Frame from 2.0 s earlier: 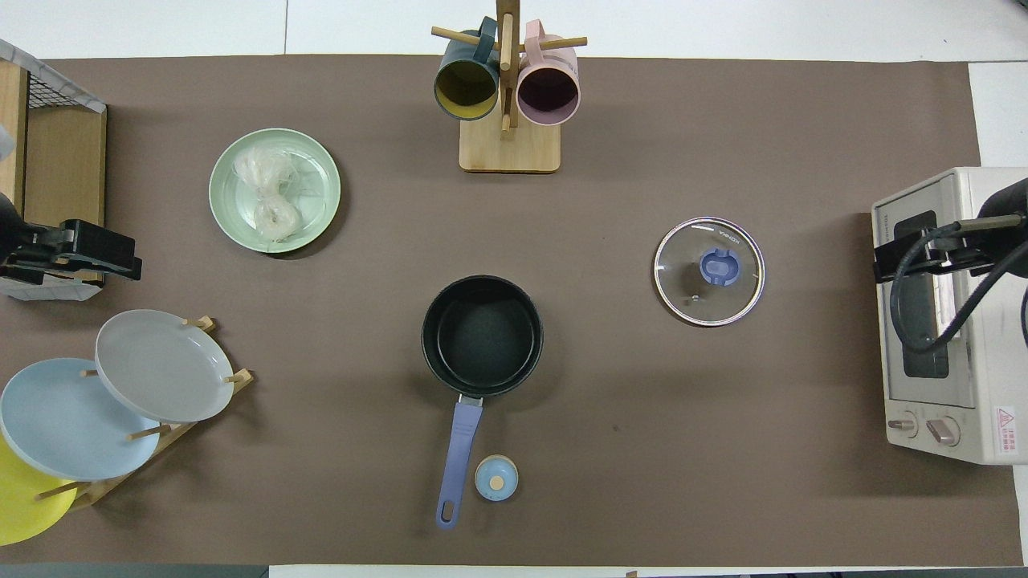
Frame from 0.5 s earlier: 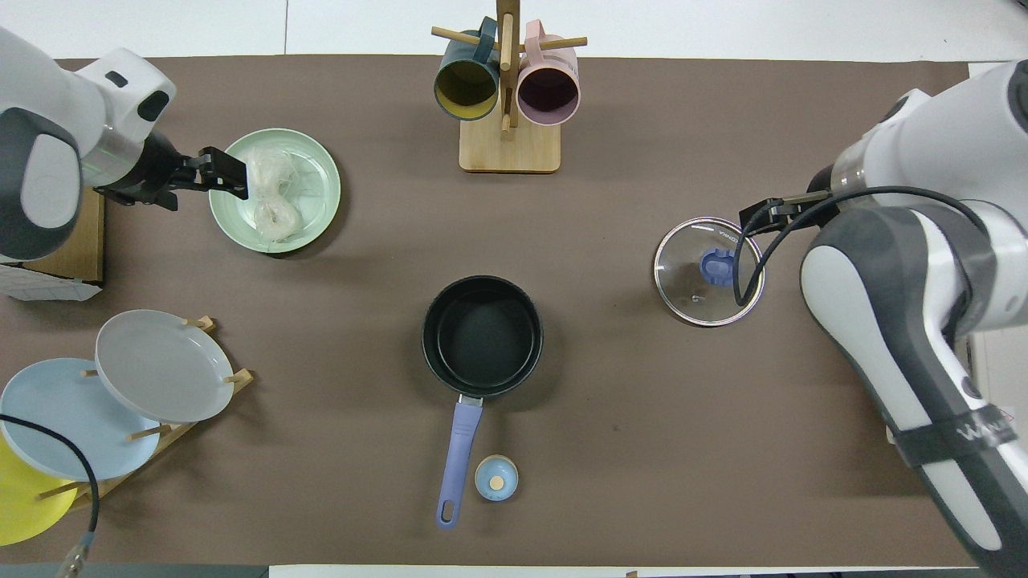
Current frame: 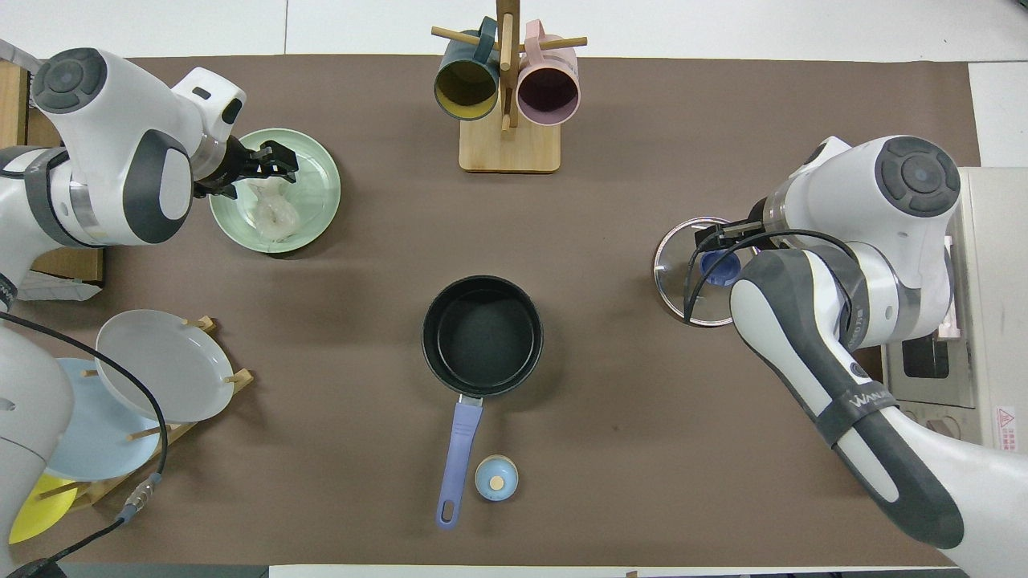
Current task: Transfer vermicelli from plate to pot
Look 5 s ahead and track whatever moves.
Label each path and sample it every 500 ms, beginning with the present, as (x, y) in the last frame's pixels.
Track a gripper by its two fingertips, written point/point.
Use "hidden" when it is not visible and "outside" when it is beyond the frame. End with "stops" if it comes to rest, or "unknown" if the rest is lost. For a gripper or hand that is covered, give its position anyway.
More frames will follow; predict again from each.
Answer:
white vermicelli bundle: (268, 193) (268, 193) (270, 193) (282, 198) (397, 298) (495, 357) (493, 349) (482, 341) (476, 337) stops
glass lid with blue knob: (708, 271) (708, 271) (708, 271) (708, 272) (705, 273) (711, 270) (728, 264) (714, 269) (640, 280) (545, 308) (490, 335)
robot's left gripper: (286, 173)/(232, 189) (286, 182)/(235, 193) (275, 180)/(259, 183) (252, 179)/(235, 185) (413, 283)/(394, 291) (498, 353)/(482, 358) (494, 333)/(479, 338) (483, 319)/(458, 326) (418, 264)/(352, 285) (216, 245)/(135, 262) (169, 261)/(82, 271)
robot's right gripper: (765, 235)/(706, 244) (747, 247)/(691, 255) (738, 250)/(684, 261) (735, 255)/(686, 264) (730, 257)/(692, 265) (732, 257)/(694, 264) (759, 244)/(716, 254) (754, 244)/(708, 256) (695, 261)/(646, 267) (553, 305)/(504, 307) (512, 331)/(464, 333)

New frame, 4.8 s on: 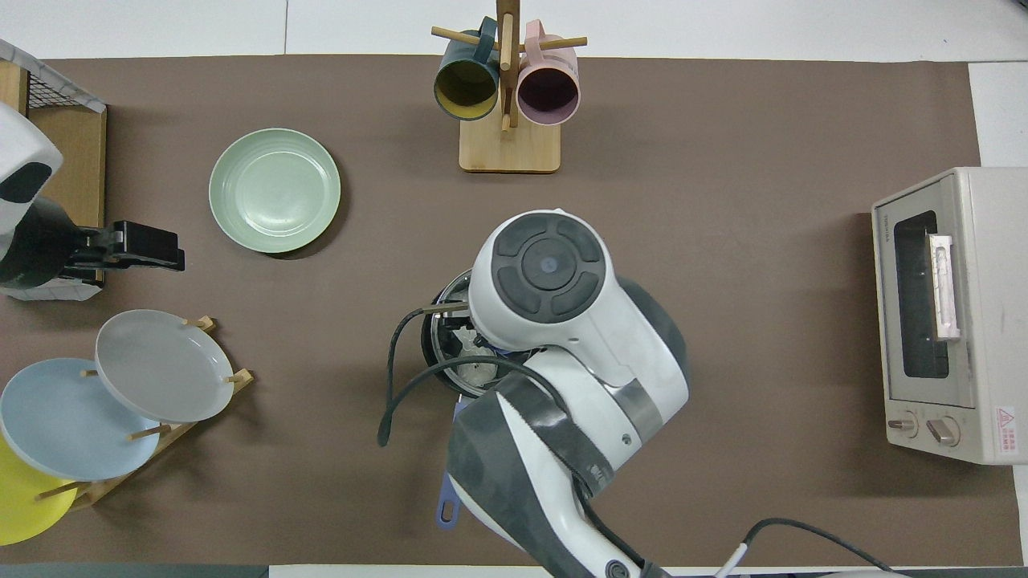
robot's left gripper: (173, 257)/(89, 267) (151, 255)/(58, 262) (167, 256)/(77, 262) stops
robot's right gripper: (529, 316)/(481, 318) (506, 337)/(461, 341) (502, 335)/(458, 340) (500, 335)/(456, 339) (501, 333)/(458, 338) (503, 330)/(459, 334) (506, 330)/(457, 335) (544, 295)/(480, 297) (676, 244)/(600, 247) (905, 239)/(814, 252) (939, 258)/(847, 272)

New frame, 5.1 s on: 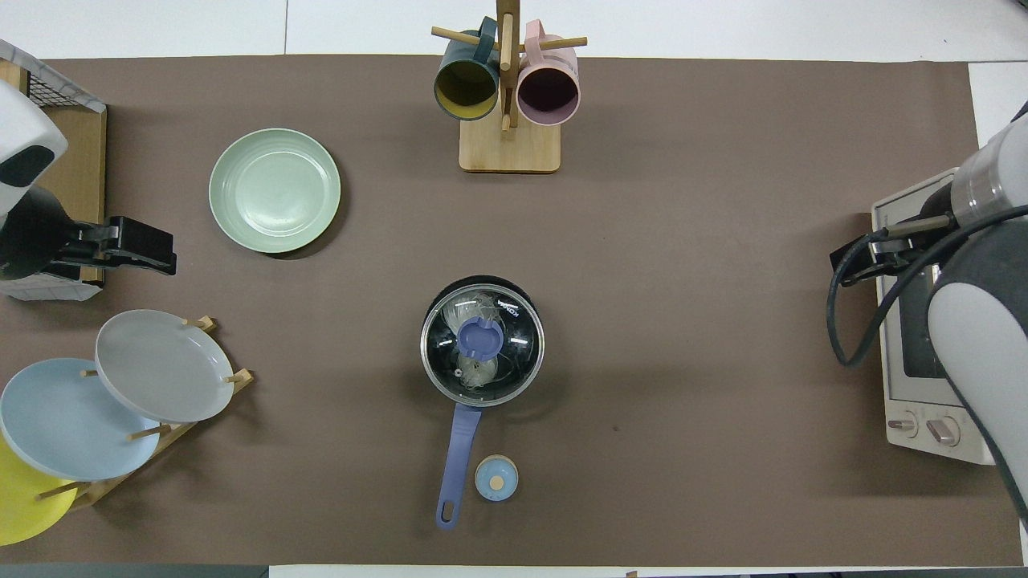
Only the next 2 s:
robot's right gripper: (939, 260)/(846, 275) (959, 272)/(868, 280) (978, 267)/(887, 273) (976, 263)/(886, 268) (962, 261)/(873, 267)

